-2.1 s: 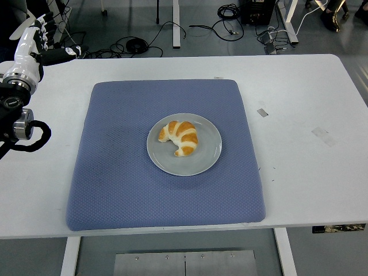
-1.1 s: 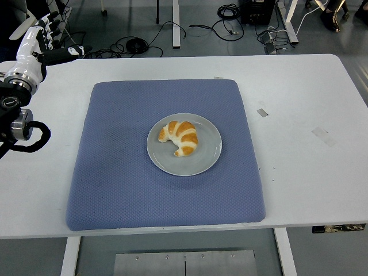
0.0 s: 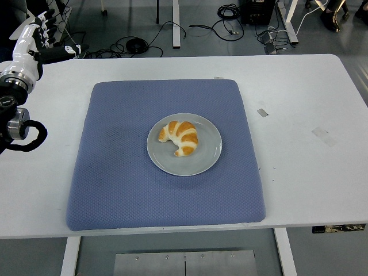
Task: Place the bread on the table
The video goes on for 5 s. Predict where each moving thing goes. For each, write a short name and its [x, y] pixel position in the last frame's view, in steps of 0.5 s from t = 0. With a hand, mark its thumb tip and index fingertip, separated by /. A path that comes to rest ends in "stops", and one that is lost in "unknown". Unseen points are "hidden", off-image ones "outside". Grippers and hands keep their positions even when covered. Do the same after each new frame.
white and black robot hand: [89, 47]/[54, 10] [90, 45]/[55, 9] [88, 44]/[53, 7] [87, 43]/[52, 5] [93, 41]/[60, 2] [110, 36]/[80, 0] [138, 65]/[126, 5] [160, 101]/[165, 46] [170, 127]/[186, 79] [167, 134]/[189, 88] [165, 138]/[190, 94]

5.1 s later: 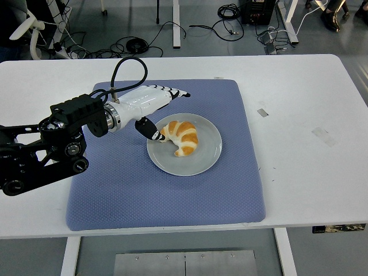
striped croissant: [180, 137] [180, 137] [180, 137] [180, 138] [180, 139] [177, 131] [160, 115] [132, 104] [121, 111] [111, 117] [108, 120]
white and black robot hand: [165, 139]/[190, 95] [167, 144]/[191, 109] [164, 150]/[190, 118] [167, 150]/[191, 121] [173, 147]/[193, 125] [172, 137]/[189, 116] [155, 121]/[171, 100] [127, 110]/[141, 88] [116, 118]/[129, 95] [107, 124]/[120, 101] [102, 129]/[115, 97]

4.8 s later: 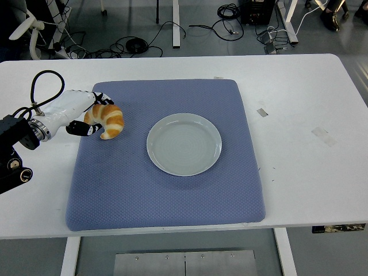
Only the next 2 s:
white and black robot hand: [102, 126]/[114, 104] [101, 132]/[116, 89] [95, 88]/[87, 38] [81, 53]/[59, 6] [65, 45]/[36, 4]

